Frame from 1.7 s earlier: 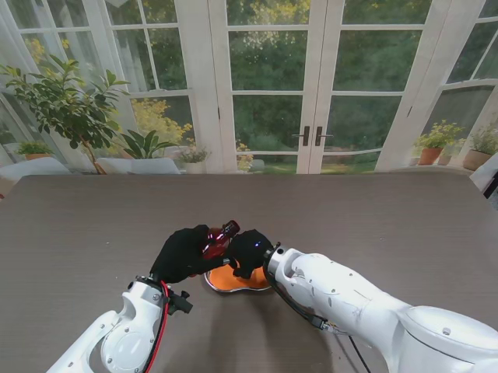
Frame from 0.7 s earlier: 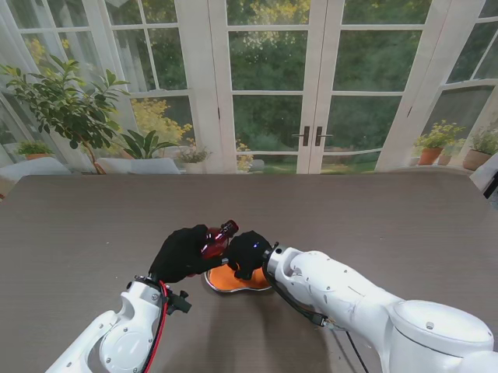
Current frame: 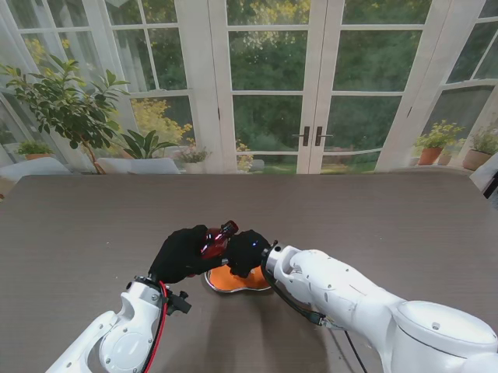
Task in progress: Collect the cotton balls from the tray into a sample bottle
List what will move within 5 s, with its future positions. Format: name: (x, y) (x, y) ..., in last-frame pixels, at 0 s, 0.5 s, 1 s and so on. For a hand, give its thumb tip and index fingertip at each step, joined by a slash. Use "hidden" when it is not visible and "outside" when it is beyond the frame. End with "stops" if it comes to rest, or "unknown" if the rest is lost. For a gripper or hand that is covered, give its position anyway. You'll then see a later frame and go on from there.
dark red sample bottle: (212, 246) (213, 246) (214, 245) (220, 240) (228, 231) (231, 225) (233, 223) (233, 222) stops
small white cotton ball: hidden hidden hidden hidden (258, 196) (253, 196) (249, 197) (247, 198) hidden (245, 194) hidden
left black-gloved robot hand: (227, 261)/(206, 228) (228, 260)/(207, 227) (230, 259)/(209, 226) (235, 254)/(214, 222) (242, 245)/(220, 214) (246, 240)/(224, 209) (248, 237)/(226, 207) (249, 236)/(226, 206) (249, 235)/(226, 205) stops
right black-gloved robot hand: (231, 272)/(230, 268) (237, 256)/(237, 252) (244, 240)/(243, 234) (253, 214)/(255, 208) (256, 199)/(260, 193) (252, 199)/(255, 193) (248, 199)/(251, 194) (245, 200)/(250, 195) (242, 201)/(248, 195) (242, 197)/(247, 192) (244, 198)/(243, 195)

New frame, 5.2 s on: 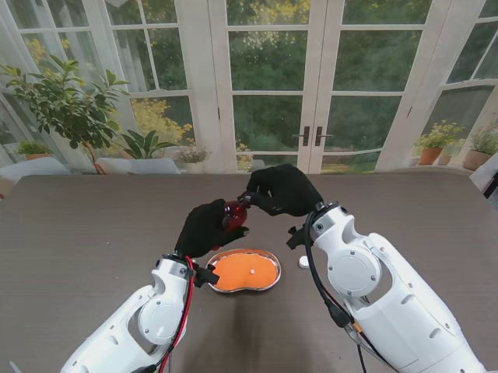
right black-gloved robot hand: (244, 199)/(240, 197) (250, 200)/(246, 195) (251, 198)/(251, 192) (247, 201)/(248, 194) (244, 209)/(247, 196) (245, 207)/(246, 194) (246, 206)/(245, 196) (247, 206)/(244, 199) (247, 204)/(243, 198) (247, 204)/(242, 199) (251, 202)/(246, 195)

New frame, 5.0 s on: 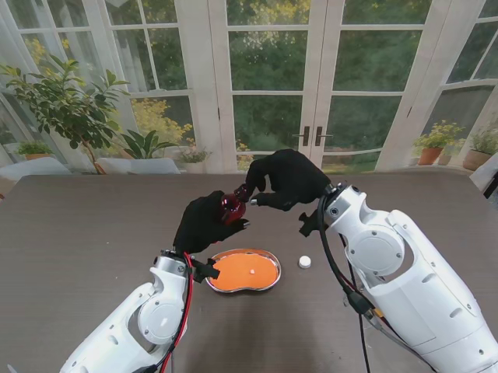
dark red sample bottle: (230, 211) (230, 213) (231, 213) (231, 212) (230, 212) (228, 213) (222, 222) (220, 227) stops
left black-gloved robot hand: (249, 224)/(223, 193) (249, 225)/(223, 195) (249, 225)/(224, 195) (250, 225)/(225, 195) (249, 226)/(224, 195) (247, 227)/(221, 195) (240, 236)/(215, 204) (238, 241)/(213, 208) stops
right black-gloved robot hand: (251, 202)/(246, 195) (251, 200)/(249, 191) (248, 200)/(247, 191) (244, 200)/(243, 193) (246, 197)/(245, 189) (258, 189)/(257, 177) (253, 224)/(252, 211) (249, 253)/(245, 239) (250, 267)/(246, 254) (248, 272)/(244, 260) (249, 275)/(244, 264)

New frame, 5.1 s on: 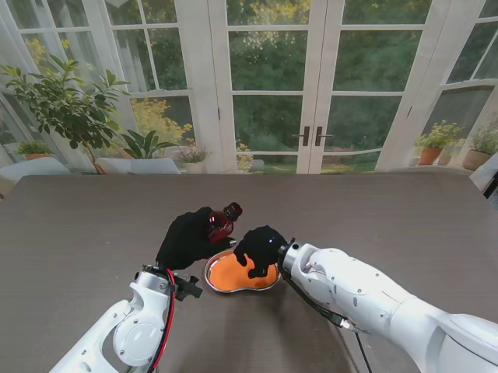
right black-gloved robot hand: (249, 276)/(244, 265) (251, 276)/(247, 265) (251, 277)/(249, 267) (251, 277)/(252, 269) (251, 277)/(253, 271) (250, 276)/(252, 271) stops

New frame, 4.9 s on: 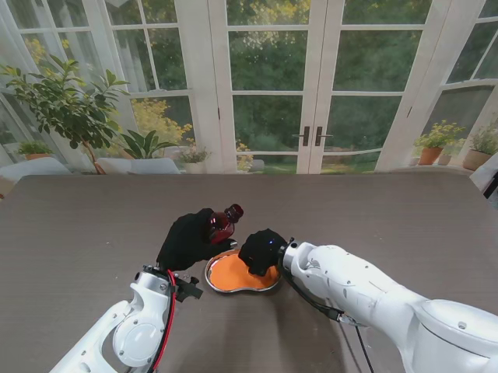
right black-gloved robot hand: (249, 272)/(251, 268) (249, 273)/(247, 265) (248, 276)/(247, 267) (247, 277)/(247, 269) (247, 277)/(249, 270) (247, 276)/(249, 271) (247, 274)/(248, 269) (246, 271)/(248, 266) (246, 268)/(248, 263) (247, 263)/(248, 258) (251, 246)/(253, 241)

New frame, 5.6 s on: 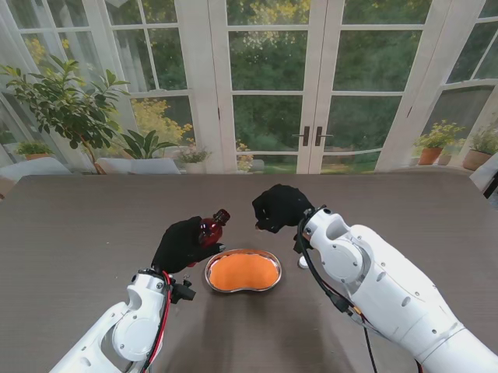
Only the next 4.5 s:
dark red sample bottle: (207, 235) (216, 238) (227, 231) (230, 227) (231, 229) (232, 233) (232, 232) (232, 228) (232, 223) (232, 223)
small white cotton ball: (257, 225) (257, 209) (252, 204) (249, 204) hidden hidden hidden hidden hidden hidden
left black-gloved robot hand: (225, 248)/(200, 218) (232, 250)/(209, 221) (244, 243)/(221, 215) (247, 241)/(224, 212) (246, 245)/(226, 212) (242, 255)/(226, 214) (241, 254)/(227, 213) (242, 249)/(227, 208) (243, 244)/(228, 204) (243, 243)/(228, 204)
right black-gloved robot hand: (256, 227)/(259, 221) (256, 211)/(259, 205) (251, 206)/(255, 200) (247, 206)/(251, 200) (244, 206)/(249, 200) (245, 205)/(250, 199) (246, 203)/(251, 197) (247, 200)/(252, 194) (246, 201)/(250, 196) (244, 202)/(248, 197)

